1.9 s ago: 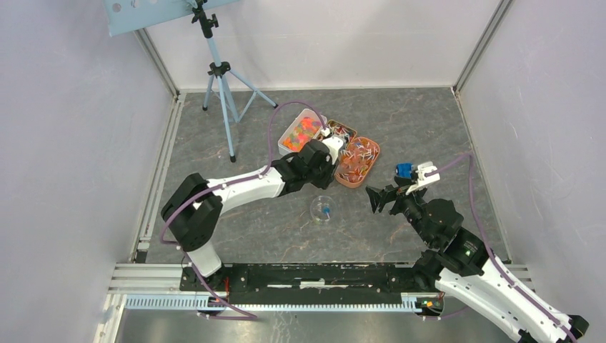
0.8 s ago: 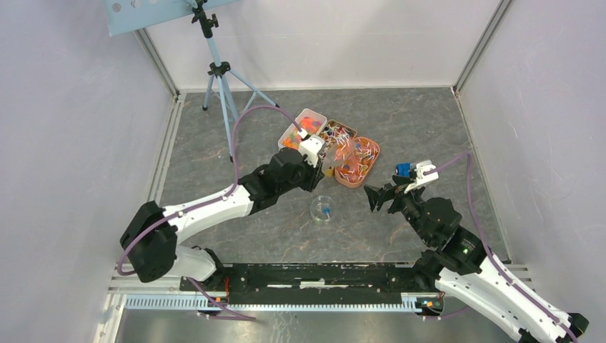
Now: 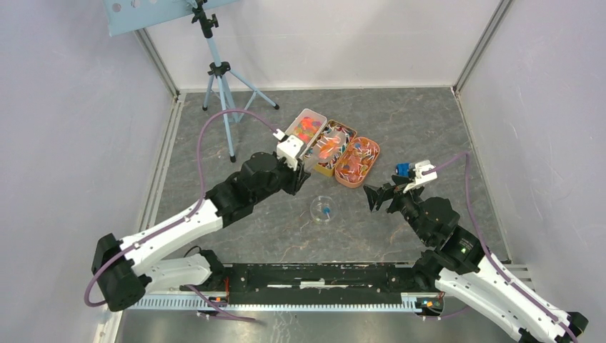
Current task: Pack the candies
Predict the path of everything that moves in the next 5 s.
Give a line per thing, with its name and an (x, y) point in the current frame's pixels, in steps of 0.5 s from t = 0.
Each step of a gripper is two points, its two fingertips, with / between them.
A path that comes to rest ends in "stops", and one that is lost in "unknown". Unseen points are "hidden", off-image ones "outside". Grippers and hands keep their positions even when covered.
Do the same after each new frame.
clear plastic scoop: (323, 154) (302, 174) (298, 198) (302, 205) (306, 212) (311, 214) (313, 211) (313, 208) (321, 193) (335, 176) (343, 171)
robot's left gripper: (303, 168)/(309, 172) (280, 190)/(285, 194) (274, 211)/(279, 216) (278, 216)/(284, 220) (282, 223)/(288, 227) (284, 226)/(289, 230) (285, 224)/(290, 228) (283, 222)/(289, 225) (298, 197)/(304, 200) (318, 182)/(324, 185) (325, 175)/(331, 179)
robot's right gripper: (365, 184)/(392, 176) (365, 185)/(391, 177) (365, 186)/(391, 178) (366, 185)/(393, 177) (368, 184)/(394, 177) (369, 185)/(396, 177) (370, 185)/(397, 177) (370, 185)/(397, 177) (371, 186)/(398, 178) (375, 189)/(401, 181) (380, 189)/(407, 181)

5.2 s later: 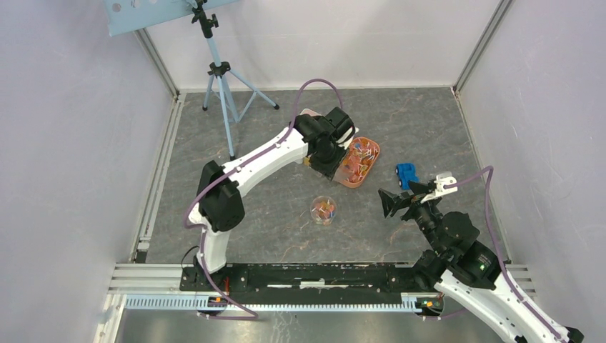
clear plastic scoop: (345, 171) (348, 169) (350, 168) (350, 166) (349, 165) (348, 164) (346, 162) (342, 159) (331, 154) (316, 158) (303, 184)
robot's left gripper: (325, 175)/(331, 179) (332, 173)/(338, 176) (334, 172)/(339, 175) (332, 175)/(337, 178) (330, 177)/(336, 180) (330, 177)/(336, 181) (328, 177)/(333, 181) (322, 177)/(328, 180) (314, 168)/(320, 171) (295, 175)/(301, 179) (280, 202)/(285, 206)

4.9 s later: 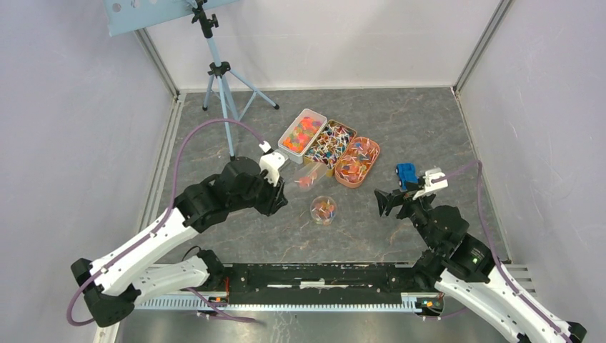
clear plastic scoop: (305, 179) (301, 201) (306, 209) (312, 210) (316, 203) (321, 191) (334, 178) (343, 171) (346, 170) (349, 168) (351, 166)
robot's left gripper: (281, 196)/(287, 201) (274, 215)/(280, 219) (280, 220)/(285, 224) (282, 221)/(288, 225) (282, 219)/(288, 223) (293, 201)/(299, 204) (314, 185)/(320, 189) (326, 178)/(331, 181) (328, 176)/(334, 179) stops

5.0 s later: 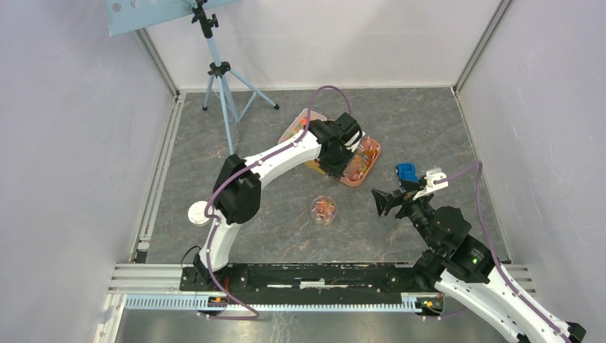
clear plastic scoop: (351, 166) (352, 165) (352, 164) (352, 162) (351, 161) (351, 163) (351, 163) (348, 161) (340, 159) (319, 168) (305, 180)
robot's left gripper: (332, 175)/(338, 179) (332, 175)/(338, 178) (332, 172)/(338, 176) (333, 170)/(338, 173) (330, 169)/(336, 173) (333, 170)/(339, 173) (330, 177)/(336, 180) (327, 178)/(332, 181) (318, 173)/(324, 177) (288, 192)/(294, 196) (273, 205)/(279, 209)

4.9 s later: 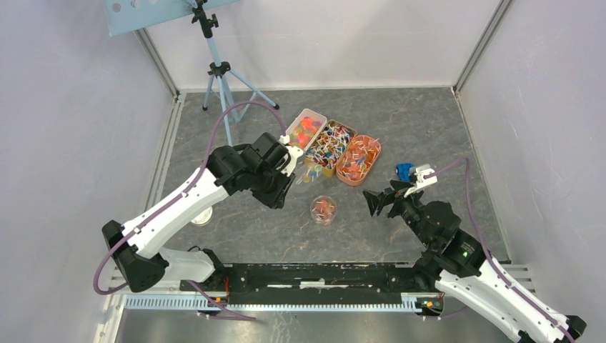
clear plastic scoop: (306, 177) (303, 193) (304, 202) (308, 213) (311, 214) (312, 212) (313, 209) (313, 198) (312, 188) stops
robot's left gripper: (276, 201)/(282, 206) (271, 217)/(277, 221) (273, 221)/(278, 225) (274, 230)/(279, 235) (278, 229)/(283, 233) (276, 228)/(282, 233) (274, 227)/(280, 232) (276, 216)/(282, 221) (281, 213)/(287, 218) stops
robot's right gripper: (364, 190)/(390, 181) (362, 192)/(387, 184) (363, 193)/(388, 184) (365, 193)/(390, 184) (366, 192)/(392, 184) (367, 192)/(392, 183) (367, 192)/(392, 184) (342, 201)/(362, 183) (309, 217)/(318, 186) (292, 213)/(296, 194) (290, 201)/(294, 193)

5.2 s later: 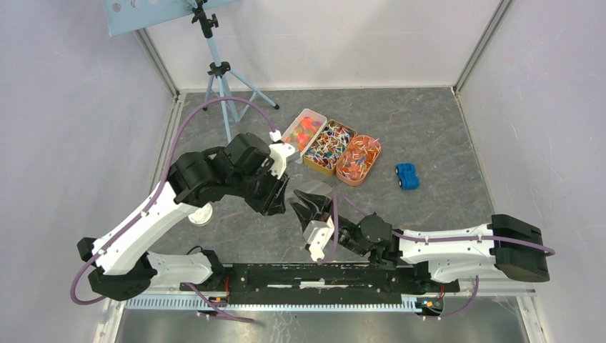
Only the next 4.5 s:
clear plastic scoop: (310, 190) (304, 182) (297, 173) (302, 160) (310, 152) (311, 151) (314, 152) stops
robot's left gripper: (278, 203)/(284, 208) (278, 197)/(284, 202) (274, 183)/(281, 188) (285, 162)/(292, 166) (301, 152)/(307, 155) (300, 151)/(306, 155) (304, 152)/(310, 155) (303, 160)/(309, 163) (301, 163)/(307, 166) (300, 166)/(305, 169)
robot's right gripper: (290, 199)/(294, 191) (289, 197)/(293, 190) (292, 210)/(308, 184) (322, 211)/(344, 186) (344, 210)/(368, 191) (347, 210)/(372, 191) stops

